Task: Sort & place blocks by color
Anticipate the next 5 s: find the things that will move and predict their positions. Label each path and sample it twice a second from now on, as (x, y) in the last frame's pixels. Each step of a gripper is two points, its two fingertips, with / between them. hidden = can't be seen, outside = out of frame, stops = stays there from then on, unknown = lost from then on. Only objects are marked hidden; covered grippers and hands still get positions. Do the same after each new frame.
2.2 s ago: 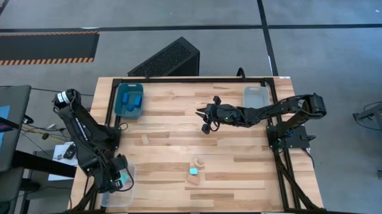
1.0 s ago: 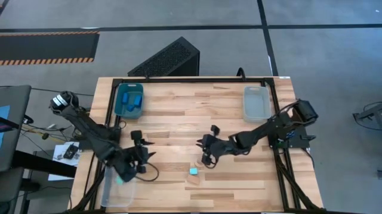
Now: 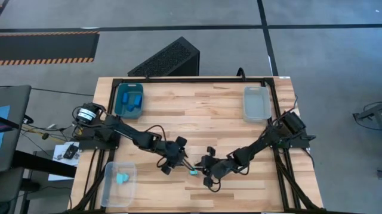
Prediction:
turquoise cube: (193, 171) (185, 169) (184, 168) (185, 169) (185, 164) (184, 163) (184, 163) (184, 163) (184, 163) (184, 163) hidden
wooden arch block: (199, 162) (198, 162) hidden hidden hidden hidden hidden (209, 141) stops
robot's left gripper: (188, 158)/(184, 164) (189, 156)/(186, 163) (182, 154)/(180, 161) (180, 161)/(179, 169) (183, 155)/(183, 162) (179, 148)/(181, 155) (170, 139)/(173, 146) (167, 137)/(170, 144) (166, 137)/(169, 144) (161, 135)/(164, 142) (165, 139)/(168, 146)
robot's right gripper: (195, 170)/(195, 166) (197, 169)/(197, 166) (190, 168)/(190, 161) (191, 175)/(189, 162) (189, 169)/(188, 157) (190, 158)/(191, 146) (188, 158)/(189, 146) (185, 167)/(184, 154) (182, 170)/(180, 157) (185, 168)/(184, 159) (186, 166)/(185, 160)

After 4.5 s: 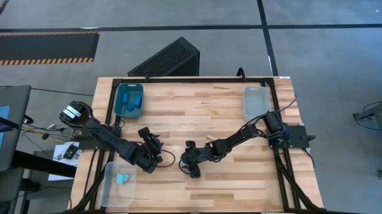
turquoise cube: (184, 163) hidden hidden (196, 152) (196, 151) (196, 149) (196, 147) hidden hidden hidden hidden
robot's left gripper: (161, 135)/(164, 142) (165, 139)/(168, 146) (179, 149)/(180, 157) (184, 141)/(184, 148) (196, 150)/(196, 156) (199, 149)/(199, 155) (200, 148)/(200, 154) (200, 149)/(199, 155) (201, 143)/(201, 148) (201, 147)/(201, 148) (179, 140)/(180, 142)
robot's right gripper: (185, 168)/(184, 159) (186, 166)/(185, 160) (192, 158)/(192, 151) (192, 153)/(192, 146) (192, 155)/(193, 148) (192, 154)/(192, 147) (194, 151)/(195, 144) (196, 150)/(197, 144) (195, 151)/(195, 145) (195, 151)/(195, 144) (189, 140)/(191, 131)

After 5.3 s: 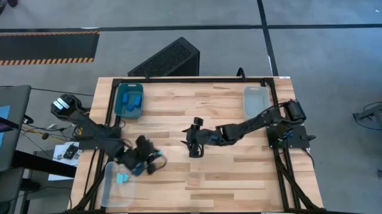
turquoise cube: (158, 154) hidden hidden hidden hidden (123, 187) stops
wooden triangular block: (145, 140) (145, 140) (145, 140) (145, 140) (145, 140) (145, 140) (147, 139) hidden hidden (174, 147) (174, 147)
turquoise block: (120, 178) hidden (120, 178) (119, 179) (116, 180) (114, 181) stops
robot's left gripper: (161, 151)/(162, 153) (131, 172)/(131, 174) (117, 179)/(118, 181) (120, 172)/(121, 179) (131, 147)/(135, 153) (138, 132)/(143, 138) (139, 131)/(143, 136) (139, 132)/(143, 138) (140, 133)/(144, 139) (141, 132)/(146, 138) (145, 124)/(150, 129)
robot's right gripper: (181, 142)/(182, 132) (164, 155)/(164, 145) (151, 150)/(151, 139) (149, 143)/(151, 133) (149, 140)/(151, 131) (142, 144)/(143, 136) (149, 142)/(149, 134) (166, 150)/(165, 143) (173, 151)/(170, 143) (184, 155)/(184, 148) (190, 145)/(193, 137)

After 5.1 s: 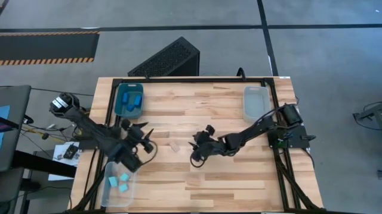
wooden triangular block: (174, 147) (174, 147) (175, 147) (176, 147) (178, 147) (192, 146) (188, 136) (186, 137) hidden hidden hidden
robot's left gripper: (148, 122)/(153, 127) (163, 121)/(166, 127) (164, 121)/(166, 128) (164, 121)/(167, 127) (159, 131)/(163, 137) (170, 136)/(173, 141) (176, 128)/(178, 135) (177, 127)/(179, 134) (178, 128)/(179, 136) (177, 127)/(179, 136) (178, 120)/(180, 130)
robot's right gripper: (189, 143)/(193, 136) (177, 147)/(182, 140) (171, 150)/(178, 141) (170, 149)/(175, 141) (176, 151)/(177, 146) (187, 148)/(188, 142) (185, 138)/(186, 132) (183, 138)/(183, 132) (180, 138)/(181, 132) (188, 129)/(189, 124) (224, 109)/(227, 104)

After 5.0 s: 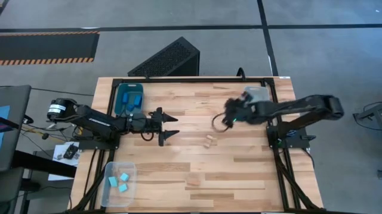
wooden rectangular block: (193, 180) (193, 180) (193, 180) (193, 180) (193, 180) (193, 180) (193, 180) (193, 179) (191, 176) (190, 169) (189, 162)
robot's left gripper: (178, 120)/(180, 130) (178, 118)/(179, 129) (178, 120)/(179, 130) (178, 121)/(179, 131) (180, 131)/(179, 142) (178, 145)/(177, 158) (177, 149)/(177, 162) (178, 148)/(178, 160) (177, 153)/(176, 165) (180, 155)/(179, 168) (189, 152)/(189, 164)
robot's right gripper: (224, 109)/(227, 104) (251, 101)/(256, 98) (249, 106)/(255, 102) (244, 103)/(252, 98) (223, 133)/(228, 125) (201, 170)/(202, 160) (194, 189)/(194, 178) (195, 187)/(195, 177) (193, 182)/(193, 175) (192, 169)/(193, 162) (193, 164)/(194, 158)

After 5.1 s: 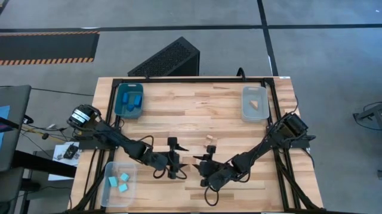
wooden arch block: (209, 141) (209, 141) (209, 141) (209, 141) (209, 141) (209, 141) (209, 141) (209, 141) (209, 141) (209, 141) (224, 118)
wooden rectangular block: (189, 160) (190, 160) (190, 160) (200, 152) hidden hidden hidden hidden (245, 98) stops
robot's left gripper: (189, 151)/(188, 163) (190, 156)/(189, 160) (191, 155)/(190, 160) (190, 152)/(190, 161) (185, 145)/(186, 156) (185, 143)/(187, 154) stops
robot's right gripper: (192, 164)/(194, 158) (191, 165)/(193, 158) (191, 166)/(193, 156) (193, 160)/(194, 154) (239, 110)/(243, 107) (246, 102)/(251, 101) (240, 104)/(248, 100) (217, 130)/(222, 123) (208, 142)/(211, 135) (206, 141)/(207, 139) (220, 120)/(221, 119)

